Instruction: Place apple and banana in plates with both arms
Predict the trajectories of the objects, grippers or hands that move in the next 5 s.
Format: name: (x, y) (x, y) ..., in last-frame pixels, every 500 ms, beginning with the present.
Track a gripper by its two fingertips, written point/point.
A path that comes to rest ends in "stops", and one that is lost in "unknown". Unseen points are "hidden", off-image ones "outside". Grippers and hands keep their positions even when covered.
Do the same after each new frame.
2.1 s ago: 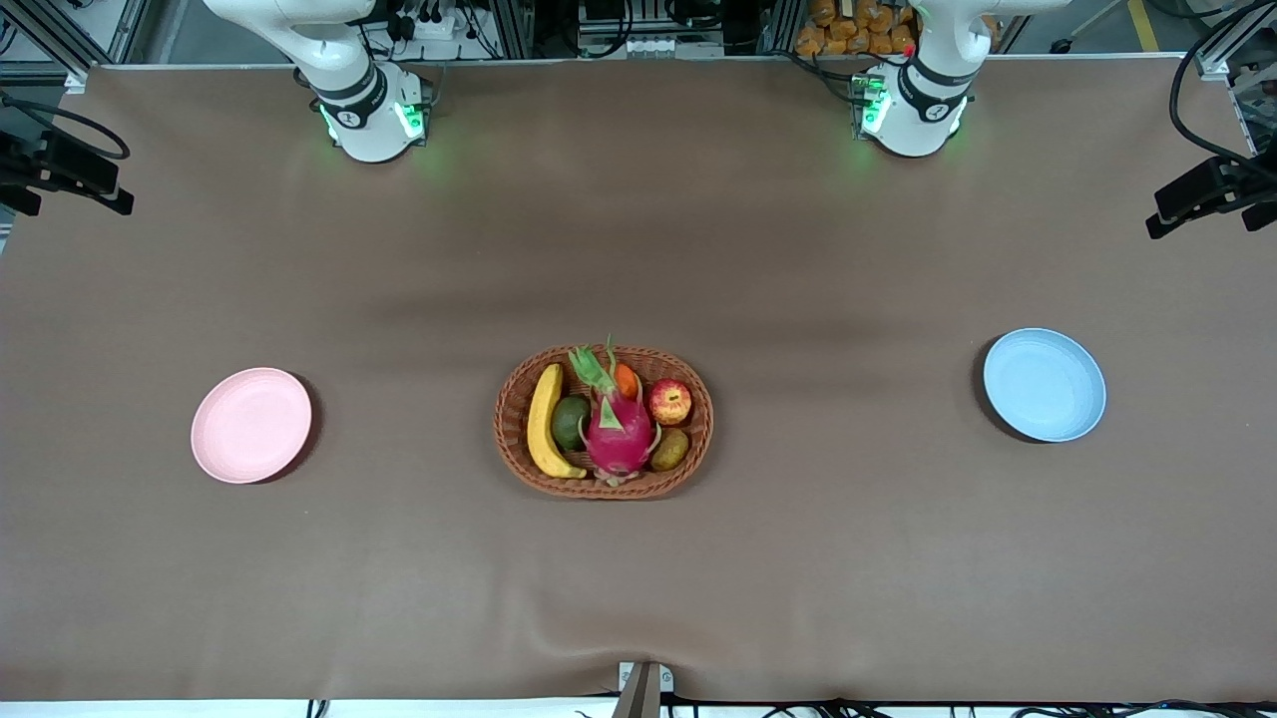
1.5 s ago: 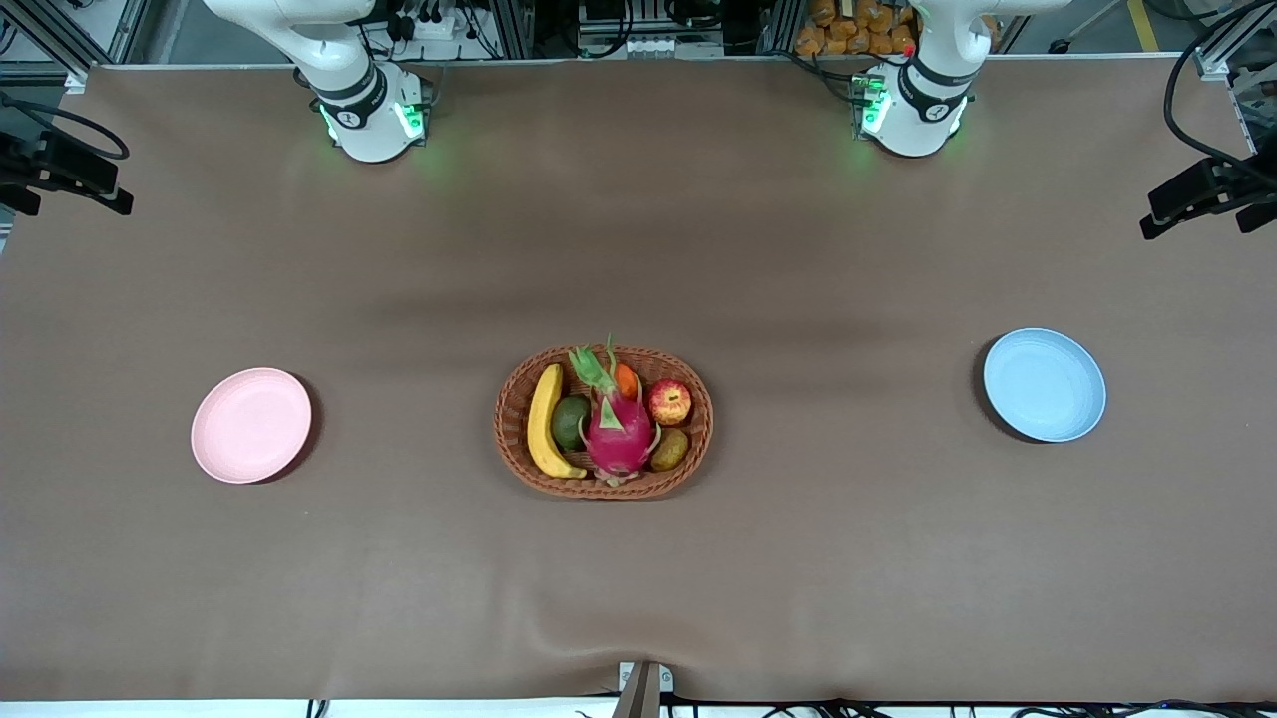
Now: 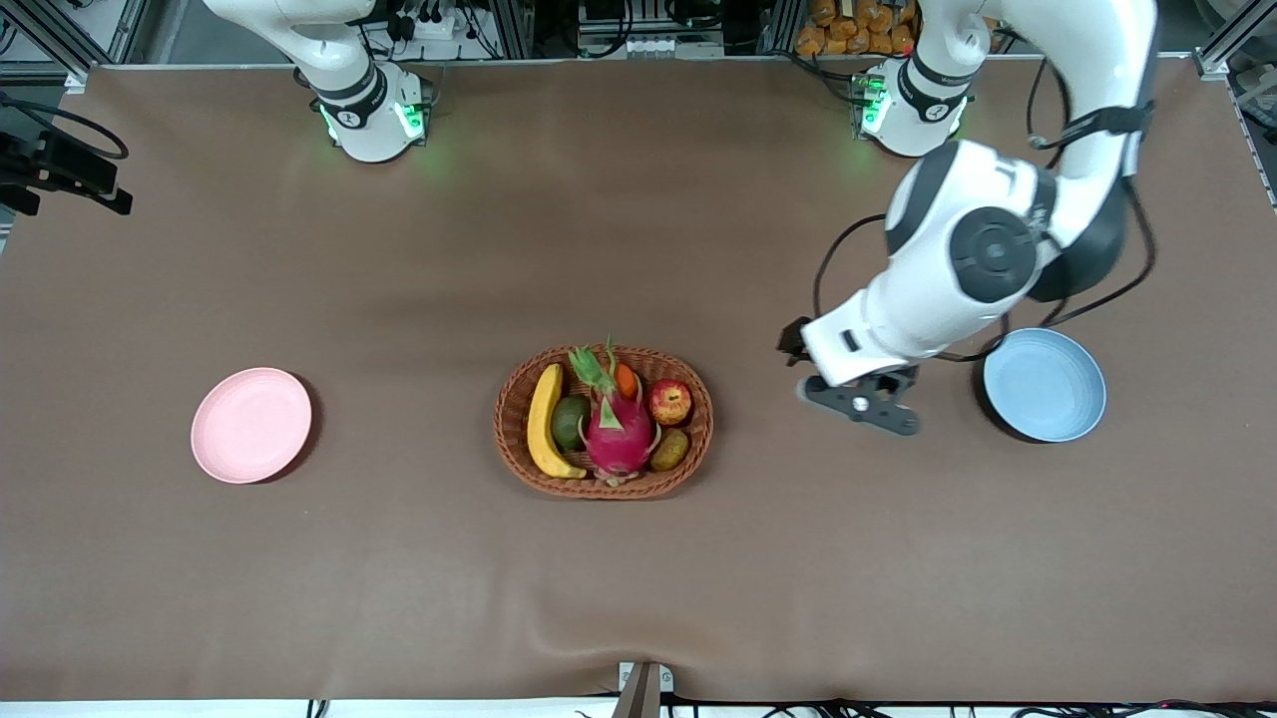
red apple: (670, 403) (670, 403) (670, 403) (670, 403) (670, 403) (670, 403) (670, 403) (669, 400) (664, 393) hidden (957, 374)
robot's left gripper: (790, 362)/(854, 386) (706, 383)/(761, 411) (668, 385)/(718, 413) (656, 390)/(703, 421) (654, 392)/(700, 423) (644, 385)/(689, 416) (645, 391)/(686, 420) (645, 399)/(680, 423) (666, 364)/(706, 390) (812, 365)/(860, 384) (951, 377)/(1000, 383)
robot's right gripper: (41, 207)/(128, 206) (41, 207)/(127, 206) (40, 207)/(127, 206) (40, 207)/(126, 206) (40, 207)/(126, 207) (35, 207)/(122, 207) (35, 207)/(122, 207) (44, 213)/(130, 212) (74, 252)/(158, 249) (187, 283)/(265, 269) (331, 375)/(395, 358)

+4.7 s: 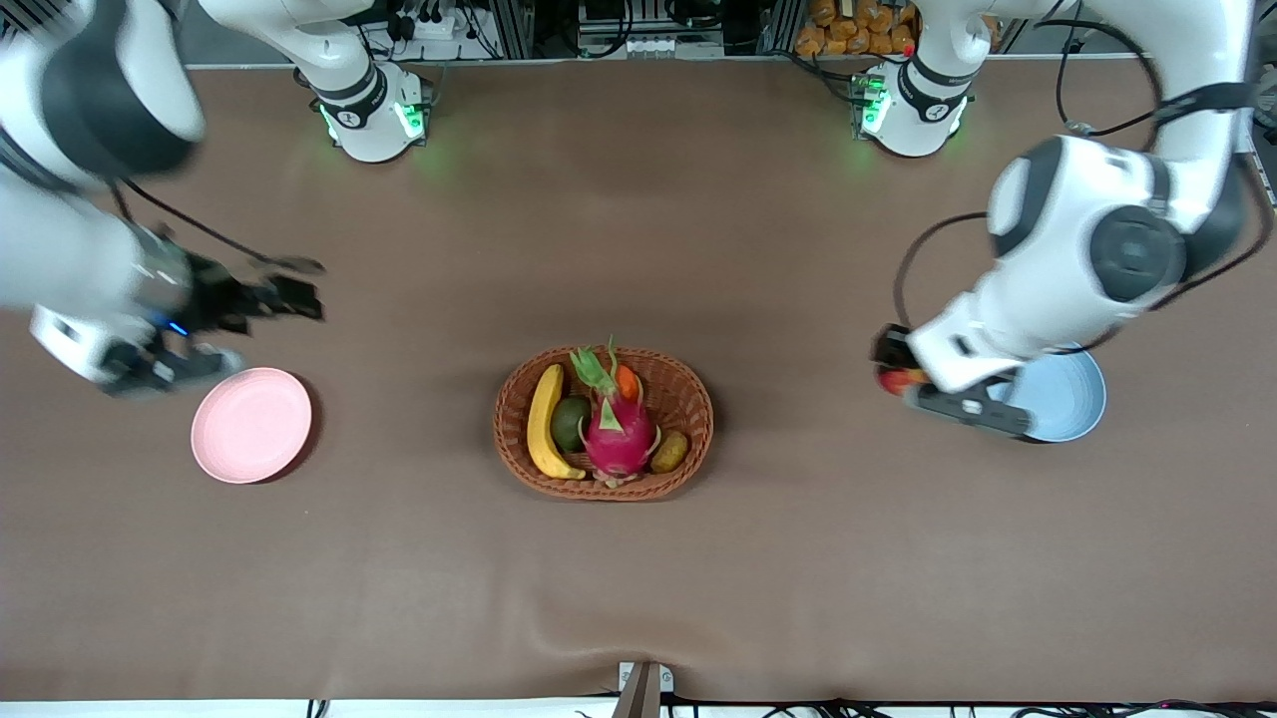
red apple: (898, 373) (1011, 375) (1040, 371) (1070, 362) (1059, 369) stops
yellow banana: (545, 423) (545, 423) (545, 423) (545, 423) (545, 423) (545, 423) (546, 424) (549, 428) (523, 434) (408, 445) (299, 437)
robot's left gripper: (882, 369)/(932, 383) (992, 380)/(1040, 383) (1025, 377)/(1071, 376) (1053, 366)/(1097, 366) (1041, 376)/(1083, 376) (1035, 379)/(1076, 380) (1034, 383)/(1089, 384) (1061, 396)/(1126, 401) (1091, 383)/(1164, 388) (1130, 360)/(1210, 362) (1129, 312)/(1210, 310)
robot's right gripper: (250, 326)/(319, 312) (385, 393)/(447, 375) (458, 406)/(515, 396) (500, 407)/(548, 407) (516, 396)/(549, 398) (525, 397)/(557, 398) (529, 397)/(561, 398) (538, 400)/(560, 401) (514, 402)/(537, 404) (407, 406)/(431, 411) (291, 397)/(314, 405)

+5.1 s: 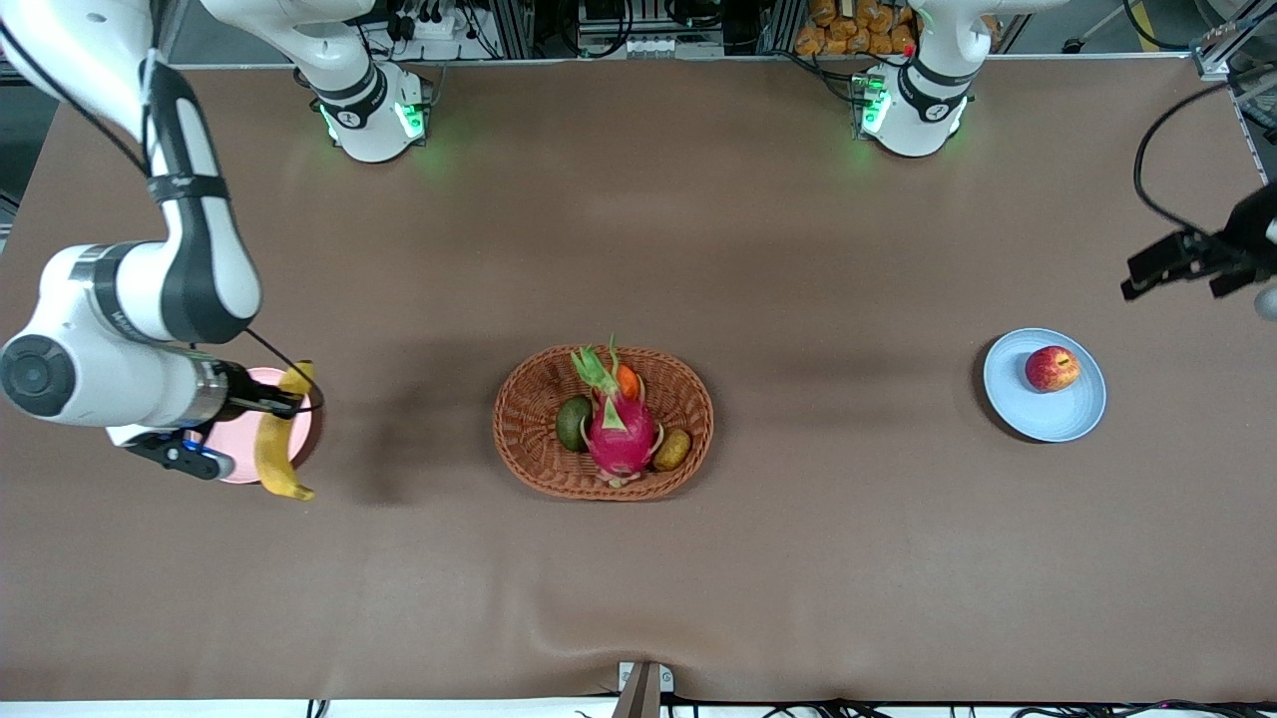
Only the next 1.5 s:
yellow banana: (277, 435) (240, 425) (253, 433) (251, 433)
robot's left gripper: (1129, 293)/(1211, 289) (1134, 246)/(1218, 241) (1162, 248)/(1248, 241) (1156, 247)/(1243, 240)
robot's right gripper: (273, 393)/(296, 401) (231, 381)/(253, 389) (206, 370)/(259, 385) (168, 336)/(232, 341)

